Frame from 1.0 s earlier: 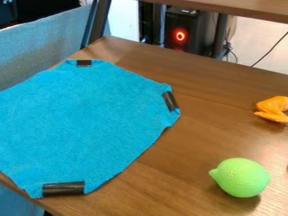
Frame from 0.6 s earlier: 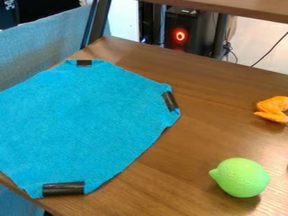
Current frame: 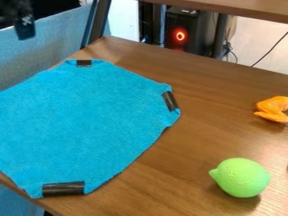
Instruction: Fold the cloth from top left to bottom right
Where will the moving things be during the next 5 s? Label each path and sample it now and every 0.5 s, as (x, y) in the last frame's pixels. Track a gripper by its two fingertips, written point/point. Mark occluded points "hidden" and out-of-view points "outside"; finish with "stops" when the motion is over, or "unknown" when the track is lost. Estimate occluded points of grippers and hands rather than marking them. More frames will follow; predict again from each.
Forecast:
blue cloth with black tape: (76, 121) (76, 121) (76, 121) (76, 121) (76, 121) (76, 119) (76, 114) (76, 113) (74, 120) (74, 126) (73, 132)
black robot gripper: (27, 39)/(24, 33) (55, 44)/(53, 39) (62, 47)/(61, 42) (72, 53)/(72, 47) (77, 65)/(78, 59) (76, 66)/(77, 61) (78, 58)/(80, 54) (64, 56)/(69, 52) (46, 75)/(54, 70) (31, 97)/(39, 93) (16, 120)/(25, 115)

